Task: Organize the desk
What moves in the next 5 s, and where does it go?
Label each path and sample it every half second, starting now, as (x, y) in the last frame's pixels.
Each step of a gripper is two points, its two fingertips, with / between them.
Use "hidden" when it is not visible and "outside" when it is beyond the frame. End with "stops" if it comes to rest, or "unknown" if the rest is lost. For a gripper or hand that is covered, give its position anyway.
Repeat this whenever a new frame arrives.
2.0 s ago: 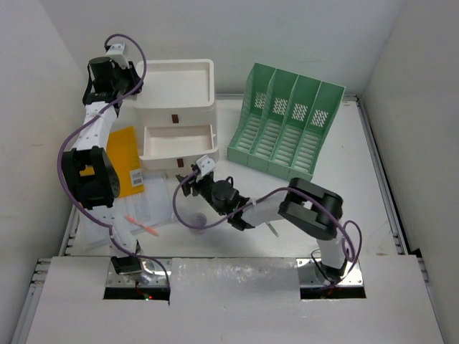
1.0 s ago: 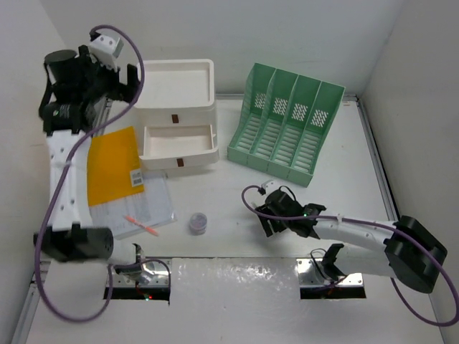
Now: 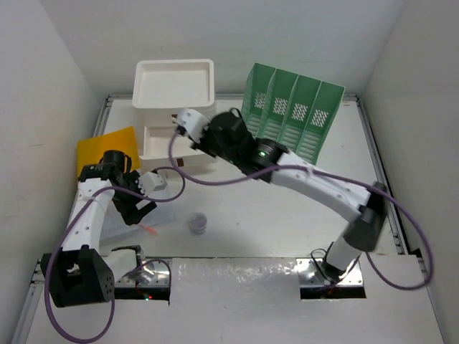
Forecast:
orange pen: (142, 226) (142, 226) (142, 226) (142, 225) (146, 209) (172, 165) (195, 141) (193, 141) (181, 146) (179, 144) (179, 143)
robot's left gripper: (128, 201)/(139, 222) (130, 207)/(137, 230) (145, 210)/(141, 233) (151, 223)/(149, 231) (156, 208)/(156, 210) (165, 134)/(166, 135) (166, 107)/(183, 130) (106, 43)/(138, 51) (121, 81)/(146, 84) (136, 82)/(144, 82) (137, 81)/(142, 81)
robot's right gripper: (202, 136)/(202, 135) (184, 148)/(189, 127) (194, 135)/(204, 110) (202, 153)/(212, 129) (207, 152)/(219, 128) (234, 143)/(255, 127) (234, 153)/(255, 140) (199, 174)/(217, 166) (177, 172)/(190, 168) (174, 159)/(181, 158) (175, 150)/(175, 150)

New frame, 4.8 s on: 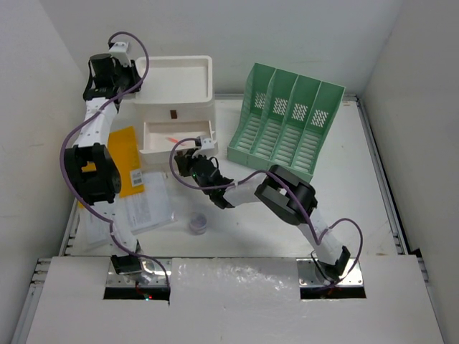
white three-drawer organizer: (176, 108) (175, 104) (176, 103) (177, 104) (178, 110) (179, 115) (179, 114) (182, 114) stops
robot's left gripper: (137, 81)/(141, 81) (139, 81)/(143, 81) (139, 81)/(144, 81) (140, 82)/(144, 81) (140, 94)/(144, 92) (139, 105)/(143, 101) (139, 108)/(142, 103) (142, 105)/(145, 101) (140, 104)/(142, 99) stops
robot's right gripper: (178, 155)/(178, 155) (175, 134)/(176, 134) (178, 135)/(186, 134) (171, 135)/(182, 134) (190, 155)/(201, 153) (187, 156)/(199, 152) (189, 150)/(194, 149) (197, 149)/(198, 149) (200, 167)/(201, 166) (182, 183)/(198, 164) (191, 235)/(201, 210)

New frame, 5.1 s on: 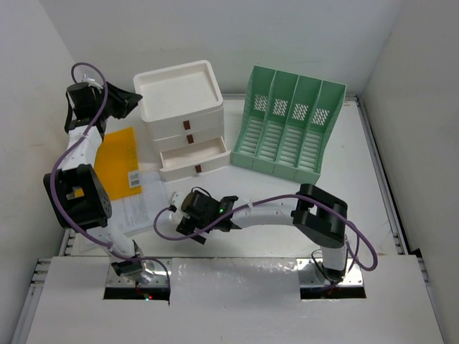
robot's right gripper: (196, 234)/(206, 210) (197, 229)/(203, 215) (187, 204)/(193, 189) (191, 155)/(202, 145) (191, 157)/(202, 149) (188, 160)/(205, 148) (189, 164)/(205, 150) (208, 184)/(209, 184) (201, 169)/(202, 169) (193, 150)/(194, 150) (195, 149)/(196, 149)

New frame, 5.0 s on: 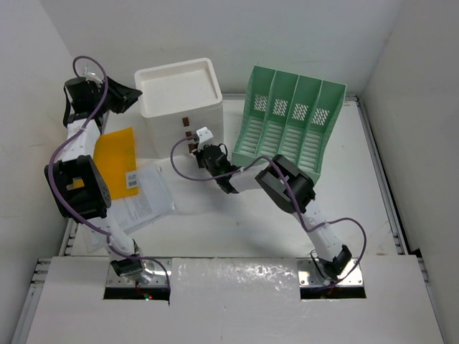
robot's left gripper: (138, 97)/(141, 93) (99, 98)/(126, 97) (116, 190)/(123, 198) (115, 191)/(126, 207) (114, 182)/(124, 198) (116, 179)/(125, 191) (121, 184)/(129, 192) (126, 181)/(133, 189) (125, 180)/(131, 187) (126, 179)/(130, 184) (129, 178)/(129, 179)
robot's right gripper: (195, 150)/(197, 149) (175, 169)/(183, 159) (199, 204)/(206, 192) (201, 210)/(208, 197) (194, 209)/(201, 196) (192, 210)/(198, 198) (188, 204)/(196, 191) (188, 204)/(195, 191) (188, 206)/(195, 193) stops

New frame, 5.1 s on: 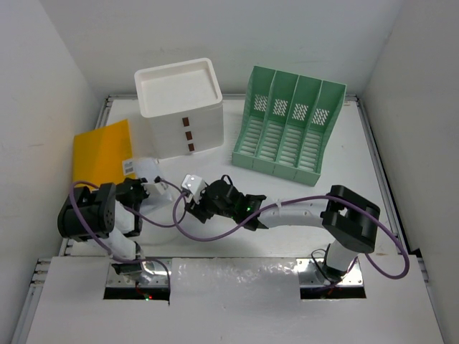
orange folder: (103, 159) (103, 154) (118, 187) (125, 190) (125, 192) (123, 190) (135, 179) (161, 160) (225, 135) (304, 106) (328, 106)
robot's left gripper: (129, 178)/(129, 179) (120, 149)/(120, 150) (124, 155)/(125, 157) (132, 170)/(132, 171) (136, 169)/(136, 170) (137, 164)/(137, 165) (134, 145)/(141, 157) (96, 90)/(132, 108) (103, 90)/(137, 101) (119, 105)/(146, 114) (115, 124)/(142, 127)
robot's right gripper: (188, 210)/(194, 196) (188, 205)/(194, 191) (190, 191)/(195, 169) (168, 194)/(168, 166) (147, 172)/(151, 148) (131, 178)/(130, 160) (136, 178)/(136, 175) (169, 164)/(171, 161) (246, 146)/(249, 144) (304, 120)/(307, 119) (321, 122)/(325, 122)

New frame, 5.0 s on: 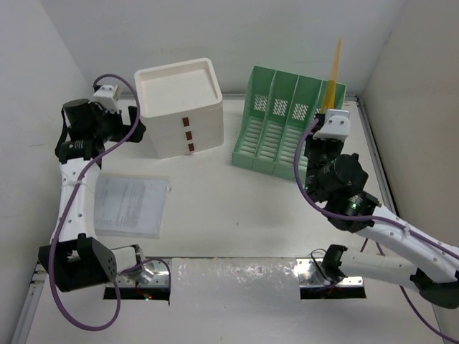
orange folder: (329, 107) (312, 87) (309, 91) (298, 106) (293, 116) stops
robot's left gripper: (117, 123)/(144, 126) (92, 135)/(123, 132) (88, 139)/(118, 136) (83, 140)/(114, 137) (82, 151)/(111, 153) (101, 187)/(122, 194) (103, 190)/(124, 196) (107, 195)/(126, 201) (110, 196)/(128, 202) (119, 190)/(133, 205) (145, 178)/(148, 203)
robot's right gripper: (321, 122)/(325, 122) (307, 94)/(310, 95) (308, 92)/(311, 93) (294, 114)/(297, 115) (275, 121)/(298, 119) (212, 144)/(232, 133) (162, 182)/(176, 175) (157, 179)/(166, 177) (160, 190)/(165, 186) (168, 197)/(169, 196) (172, 202)/(172, 202)

